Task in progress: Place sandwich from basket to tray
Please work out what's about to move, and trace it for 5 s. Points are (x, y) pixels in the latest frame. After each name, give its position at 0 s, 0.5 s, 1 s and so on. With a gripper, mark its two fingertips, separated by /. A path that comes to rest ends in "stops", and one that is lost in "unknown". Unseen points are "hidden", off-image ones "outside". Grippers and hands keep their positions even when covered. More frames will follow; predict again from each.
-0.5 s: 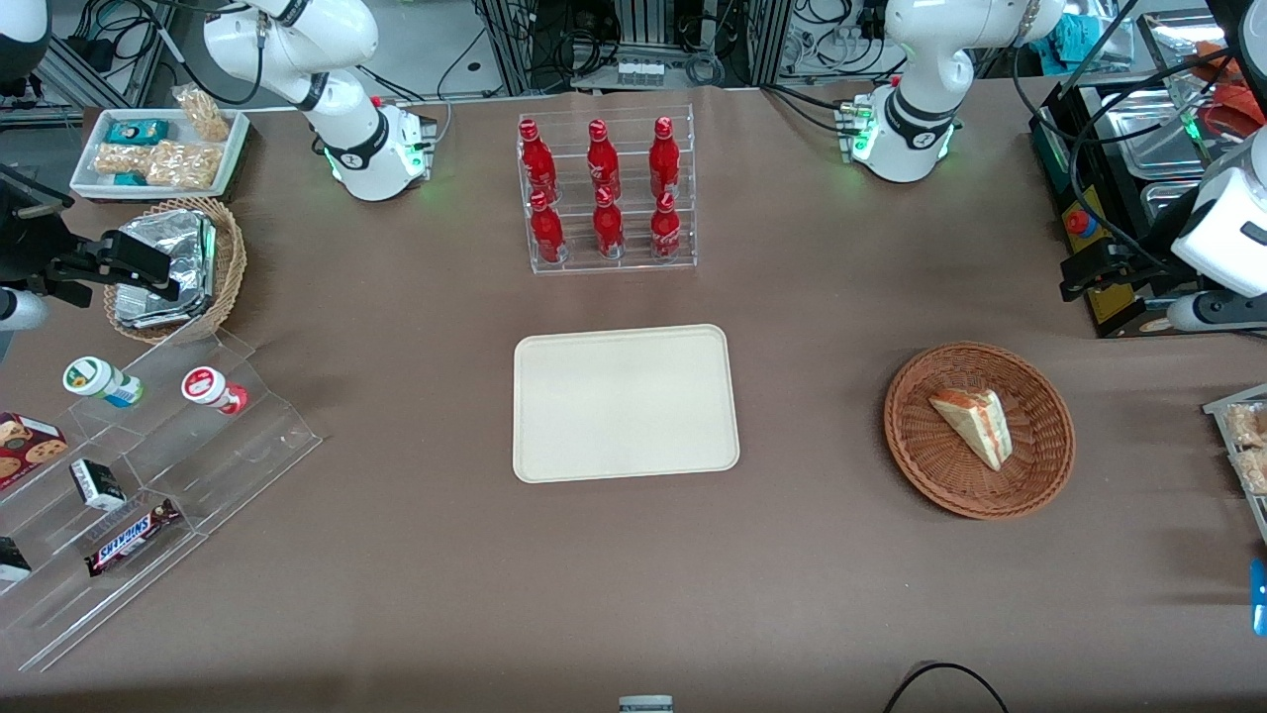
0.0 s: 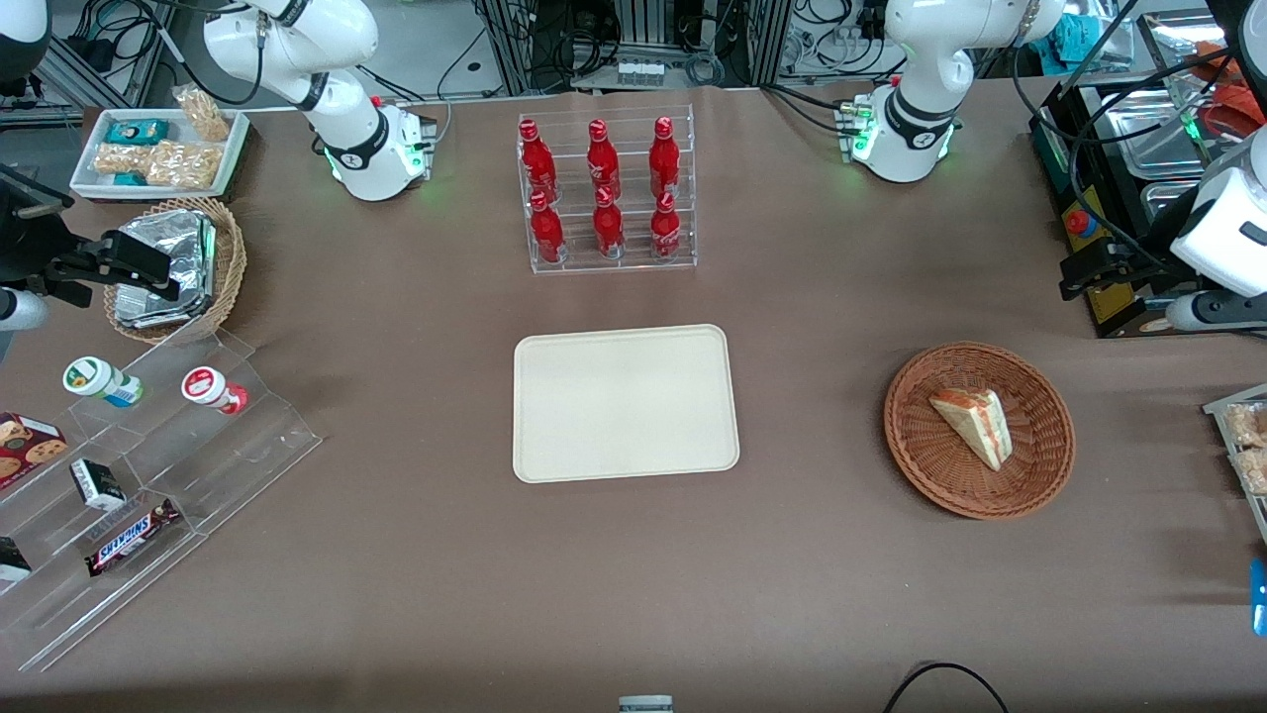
triangular sandwich: (976, 424) (976, 424) (976, 424) (976, 424) (976, 424) (976, 424) (954, 421) (911, 416) (837, 412) (677, 412) (618, 400)
gripper: (1067, 292)/(1149, 286) (1065, 287)/(1146, 280) (1045, 312)/(1120, 305) (1012, 375)/(1076, 362) (982, 418)/(1033, 396) (965, 422)/(1003, 389) (967, 421)/(983, 404) (960, 396)/(968, 390) (829, 387)/(838, 385) (669, 385)/(677, 384) (612, 377)/(620, 375)

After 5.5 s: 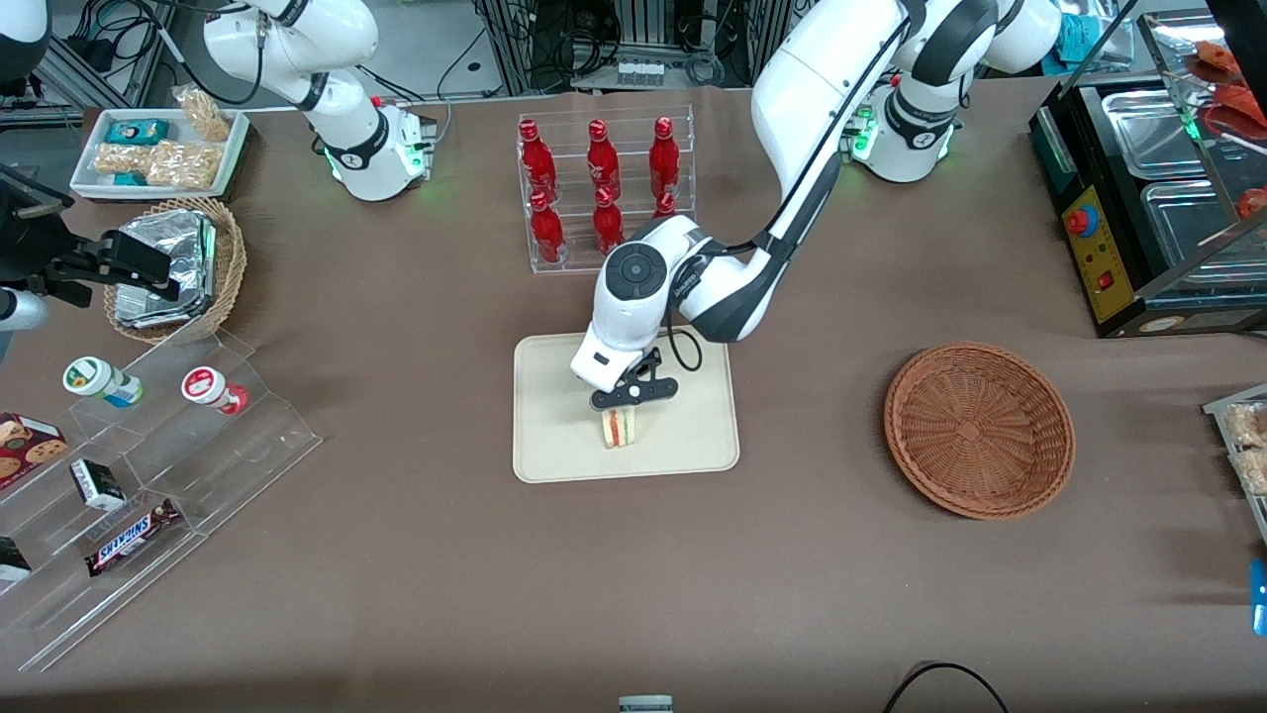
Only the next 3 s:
gripper: (611, 385)/(620, 383) (598, 382)/(643, 373) (651, 377)/(707, 361) (788, 389)/(849, 380) (897, 330)/(965, 335) (1011, 295)/(1086, 307) (1065, 293)/(1148, 302)

